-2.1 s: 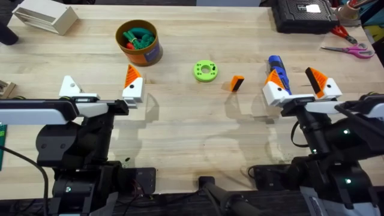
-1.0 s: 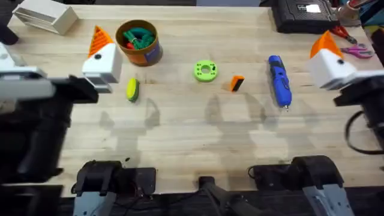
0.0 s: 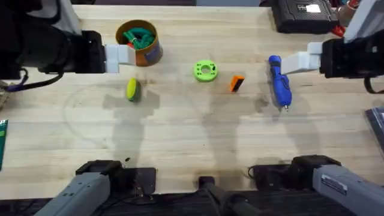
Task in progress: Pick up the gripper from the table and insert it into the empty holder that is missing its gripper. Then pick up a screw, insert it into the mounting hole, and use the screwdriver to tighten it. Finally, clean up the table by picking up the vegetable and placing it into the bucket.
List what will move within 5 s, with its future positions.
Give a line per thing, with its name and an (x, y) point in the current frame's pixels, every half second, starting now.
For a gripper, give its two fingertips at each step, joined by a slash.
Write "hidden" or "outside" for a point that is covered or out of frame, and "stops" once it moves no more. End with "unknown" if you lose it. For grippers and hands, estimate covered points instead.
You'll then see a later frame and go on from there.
left gripper: (69, 55)/(135, 59) (72, 56)/(137, 60) (63, 58)/(128, 61) (81, 62)/(138, 68) (97, 67)/(147, 76) (101, 76)/(147, 84) (103, 81)/(150, 89) (108, 81)/(146, 88) (113, 80)/(141, 87) (119, 79)/(136, 86) (110, 57)/(129, 62)

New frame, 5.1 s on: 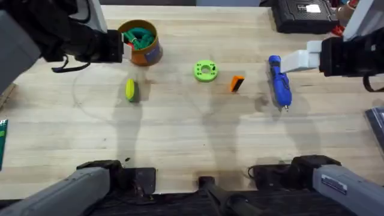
left gripper: (108, 52)/(127, 57) (104, 52)/(123, 56) (92, 51)/(134, 56) (79, 50)/(145, 54) (72, 46)/(141, 50) (58, 38)/(134, 42) (47, 35)/(128, 38) (37, 32)/(122, 34) (31, 32)/(120, 33) (46, 42)/(130, 44) (61, 53)/(140, 54)

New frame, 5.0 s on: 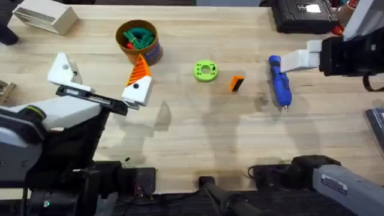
left gripper: (61, 53)/(140, 54) (63, 53)/(142, 54) (71, 58)/(143, 57) (91, 65)/(153, 68) (125, 76)/(175, 93) (136, 76)/(184, 106) (144, 79)/(188, 116) stops
right gripper: (281, 68)/(334, 67) (281, 68)/(334, 67) (281, 68)/(334, 67) (281, 68)/(334, 67) (281, 68)/(334, 67) (281, 68)/(334, 67) (281, 68)/(334, 67) (281, 68)/(334, 67) (281, 68)/(334, 67) (280, 68)/(330, 67) (280, 67)/(324, 67)

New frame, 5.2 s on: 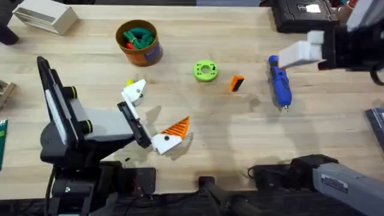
loose orange gripper finger with black pad: (237, 83) (237, 83) (237, 83) (237, 83) (238, 80) (241, 70) (244, 60) (229, 48) (204, 37) (197, 38) (185, 62)
right gripper: (280, 67)/(322, 67) (252, 67)/(291, 65) (233, 72)/(269, 70) (228, 80)/(259, 78) (228, 79)/(252, 77) (234, 70)/(251, 70) (240, 61)/(250, 62) (227, 48)/(235, 52) (206, 36)/(212, 44) (202, 39)/(206, 47) (193, 59)/(196, 66)

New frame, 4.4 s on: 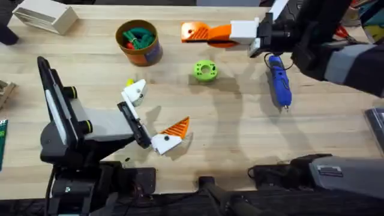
loose orange gripper finger with black pad: (199, 33) (188, 58) (173, 79) (163, 92) (162, 93) (161, 94) (160, 94) stops
right gripper: (204, 35)/(208, 43) (196, 55)/(199, 62) (181, 74)/(185, 81) (172, 87)/(176, 94) (171, 88)/(175, 94) (170, 88)/(175, 95) (169, 88)/(173, 96) stops

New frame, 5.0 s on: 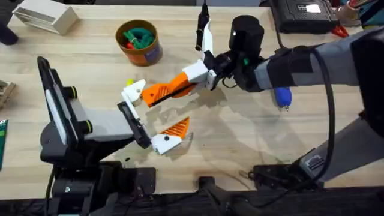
loose orange gripper finger with black pad: (158, 95) (154, 95) (149, 93) stops
right gripper: (167, 88)/(172, 95) (162, 89)/(167, 97) (157, 85)/(162, 93) (154, 84)/(159, 92) (154, 83)/(159, 92) (157, 72)/(162, 85) (170, 46)/(172, 65) (205, 32)/(219, 39) (218, 48)/(239, 37) (216, 53)/(231, 37) (213, 66)/(220, 52)

